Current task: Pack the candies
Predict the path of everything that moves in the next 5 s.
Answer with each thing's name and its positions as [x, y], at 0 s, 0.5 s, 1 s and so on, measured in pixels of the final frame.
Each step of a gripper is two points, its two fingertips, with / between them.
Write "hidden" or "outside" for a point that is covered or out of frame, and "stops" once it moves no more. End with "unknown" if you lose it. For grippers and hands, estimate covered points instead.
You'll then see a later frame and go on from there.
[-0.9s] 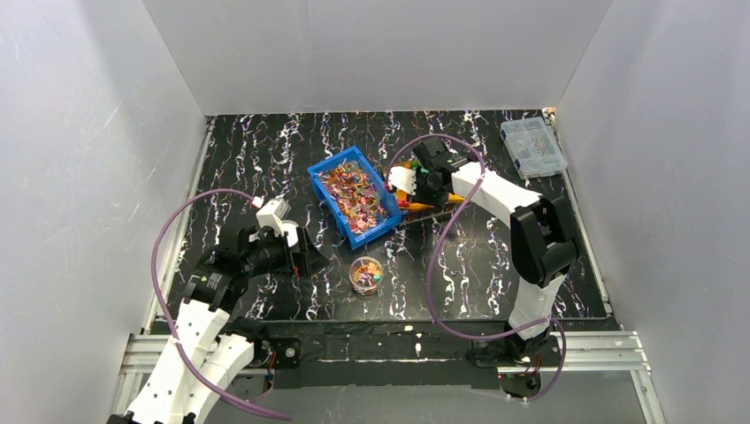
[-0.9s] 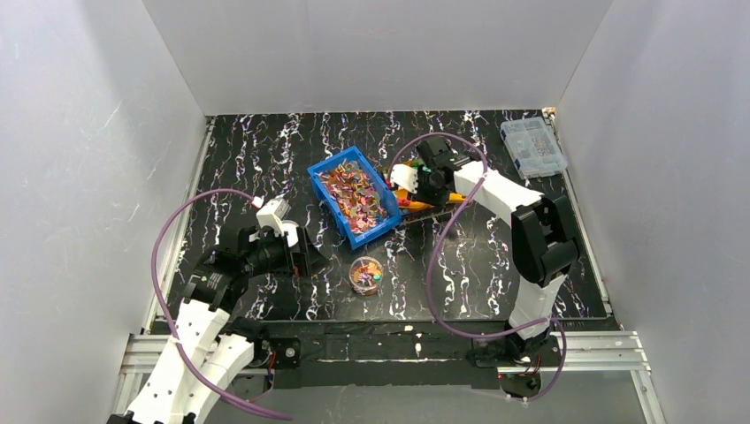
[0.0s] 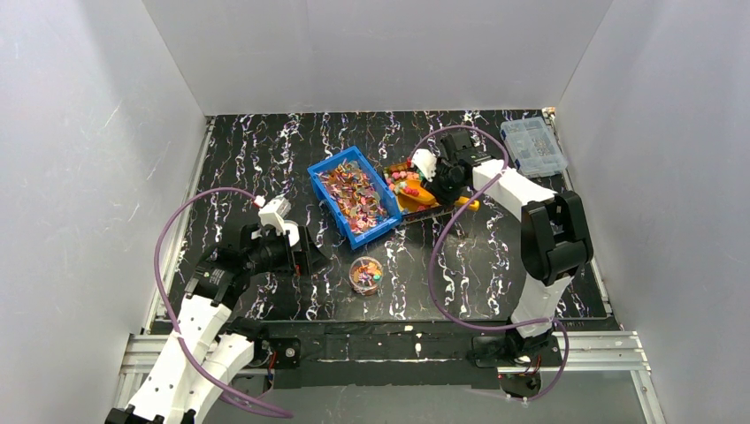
orange plastic scoop: [439, 196] [445, 188] [443, 180] [423, 233] [406, 271] [399, 281] [397, 284] [397, 282] [401, 279] [410, 270] [442, 238]
small portion of colorful candies: [411, 190] [422, 180] [430, 174] [410, 231] [389, 270] [377, 278] [362, 274] stops
robot's right gripper: [440, 201]/[444, 193] [447, 193]/[452, 186] [446, 185]/[452, 178] [436, 219]/[443, 211] [415, 260]/[421, 251] [406, 285]/[412, 276] [398, 290]/[405, 281] [397, 290]/[404, 281] [398, 287]/[405, 279] [404, 288]/[411, 280] [422, 261]/[431, 253]

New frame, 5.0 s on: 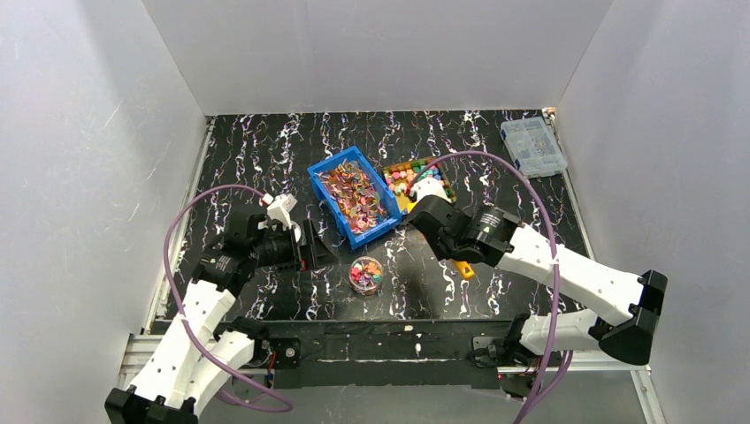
orange plastic scoop: [439, 239] [471, 223] [484, 216] stops
blue bin of wrapped candies: [354, 197] [354, 197] [354, 197] [354, 197] [354, 197] [354, 197] [354, 197] [354, 197] [354, 196] [351, 194] [344, 180]
robot's right gripper: [438, 243]/[448, 238] [468, 224]/[479, 222] [483, 222]/[494, 223] [484, 219]/[493, 221] [482, 212]/[492, 215] [477, 205]/[497, 210] [450, 201]/[469, 202] [400, 199]/[416, 197] [390, 203]/[397, 201] [385, 202]/[390, 201] [373, 184]/[378, 184]

